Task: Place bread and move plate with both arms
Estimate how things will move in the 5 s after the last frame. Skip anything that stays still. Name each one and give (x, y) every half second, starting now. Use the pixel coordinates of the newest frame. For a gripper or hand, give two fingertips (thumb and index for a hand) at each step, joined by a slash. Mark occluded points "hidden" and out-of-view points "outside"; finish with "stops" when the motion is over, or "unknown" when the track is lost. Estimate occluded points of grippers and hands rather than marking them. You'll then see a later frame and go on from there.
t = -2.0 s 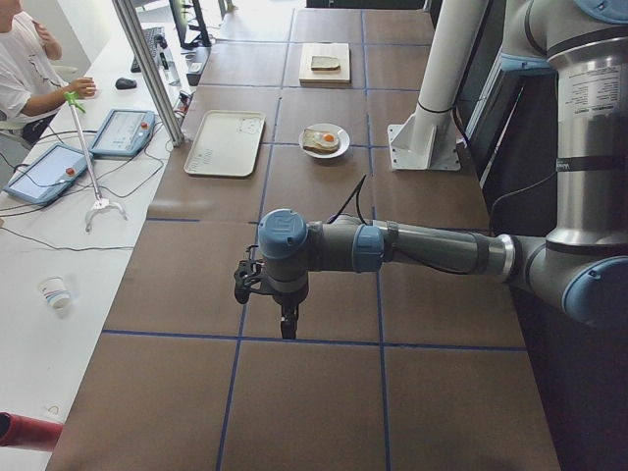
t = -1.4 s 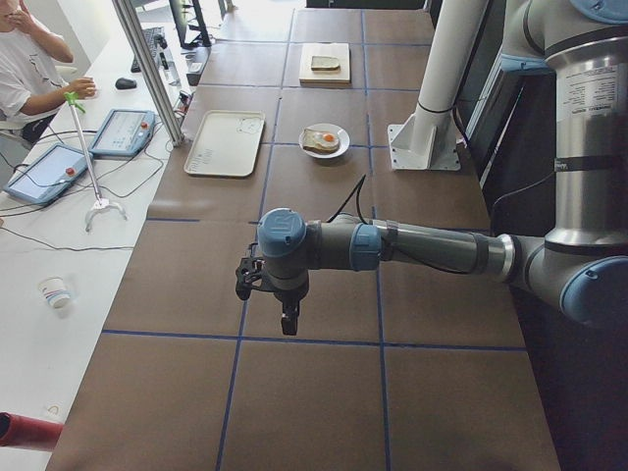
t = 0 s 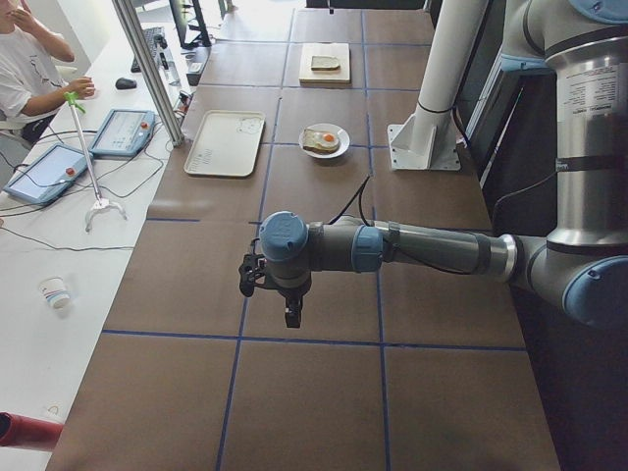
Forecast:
plain bread slice: (326, 63) (326, 63) (326, 63) (326, 63) (326, 63) (326, 63) (326, 63) (326, 64) (322, 67) (315, 71) (319, 97)
robot's right gripper: (331, 16)/(329, 8) (326, 32)/(326, 25) (325, 50)/(326, 44) (325, 58)/(325, 51) (324, 60)/(324, 55) (325, 61)/(325, 57) (325, 61)/(325, 59) (325, 61)/(325, 61) (326, 60)/(326, 60) (316, 61)/(316, 61) (319, 86)/(319, 86)

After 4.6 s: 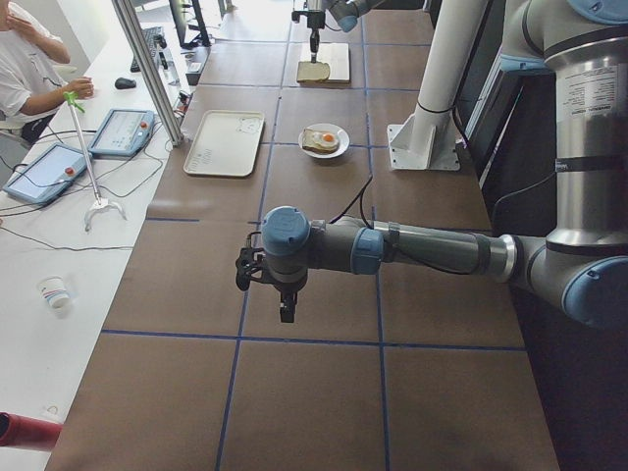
plain bread slice: (313, 72) (320, 105) (323, 125) (322, 131) (321, 133) stops
hand in image (person's left) on the right: (20, 17)/(7, 16) (18, 16)/(6, 15) (18, 18)/(5, 18) (20, 20)/(8, 20) (23, 20)/(13, 19) (30, 27)/(20, 25) (38, 27)/(30, 25) (57, 33)/(52, 33) (76, 40)/(76, 42) (95, 47)/(98, 52) (85, 61)/(89, 66)
robot's left gripper: (291, 316)/(294, 281) (291, 316)/(294, 282) (290, 315)/(293, 280) (290, 313)/(293, 279) (290, 313)/(293, 279) (290, 312)/(293, 278) (290, 312)/(293, 277) (285, 301)/(288, 268) (290, 246)/(289, 217) (306, 197)/(301, 173) (316, 165)/(312, 143)
robot's right gripper: (314, 65)/(314, 65) (323, 96)/(323, 96) (325, 119)/(325, 119) (322, 123)/(322, 123) (321, 125)/(321, 125) (322, 129)/(322, 129) (322, 129)/(322, 128) (319, 112)/(319, 112) (311, 82)/(313, 81) (312, 59)/(314, 57) (315, 48)/(316, 45)

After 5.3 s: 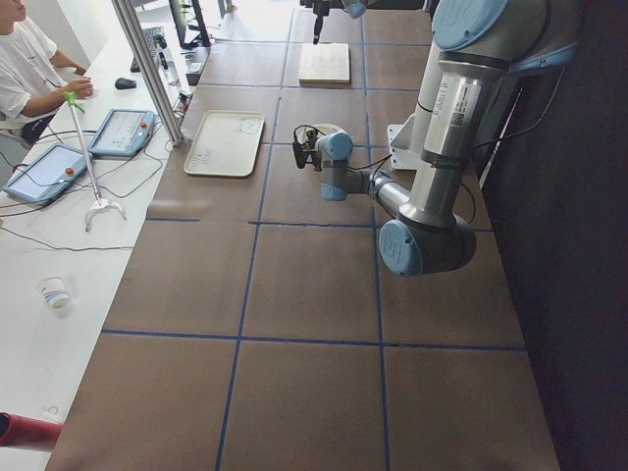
plain bread slice: (321, 136) (321, 136) (321, 136) (321, 136) (321, 135) (320, 134) (314, 132) (289, 127) (265, 122) (245, 127) (226, 134)
white round plate: (324, 140) (324, 140) (324, 140) (324, 140) (324, 140) (323, 139) (318, 137) (295, 132) (272, 126) (251, 131) (231, 138)
toast with fried egg: (321, 141) (321, 141) (321, 141) (321, 141) (321, 140) (320, 139) (314, 137) (290, 132) (266, 127) (246, 132) (227, 139)
robot's left gripper: (313, 161)/(308, 142) (318, 162)/(313, 145) (323, 162)/(319, 149) (327, 161)/(324, 150) (328, 158)/(326, 151) (330, 156)/(329, 152) (329, 148)/(329, 147) (312, 136)/(311, 135) (281, 138)/(280, 137) (252, 138)/(251, 137) (242, 148)/(241, 147)

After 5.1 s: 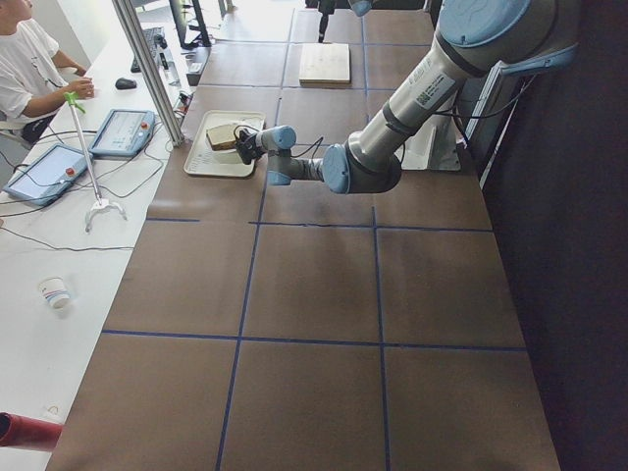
robot's left gripper: (242, 148)/(241, 147) (241, 152)/(237, 146) (241, 159)/(237, 150) (240, 159)/(236, 149) (232, 189)/(231, 174) (223, 257)/(229, 240) (237, 319)/(248, 299) (262, 332)/(271, 307) (268, 330)/(278, 297) stops
robot's right gripper: (320, 44)/(321, 42) (320, 45)/(321, 42) (320, 45)/(321, 42) (319, 43)/(320, 40) (318, 38)/(318, 34) (320, 28)/(320, 21) (324, 18)/(324, 12) (328, 18)/(327, 12) (333, 11)/(331, 4) (334, 4)/outside (332, 2)/outside

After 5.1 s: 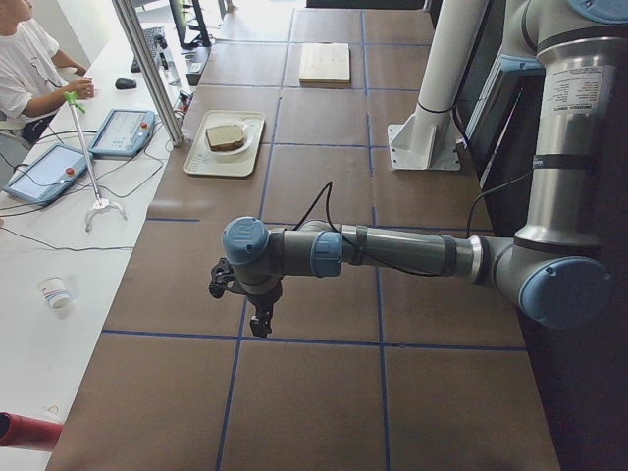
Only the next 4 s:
hand in image (person's right) on the left: (89, 78)/(93, 84) (89, 78)/(93, 84) (84, 72)/(88, 78) (62, 53)/(67, 56) (41, 34)/(45, 34) (26, 22)/(30, 19) (23, 24)/(23, 17) stops

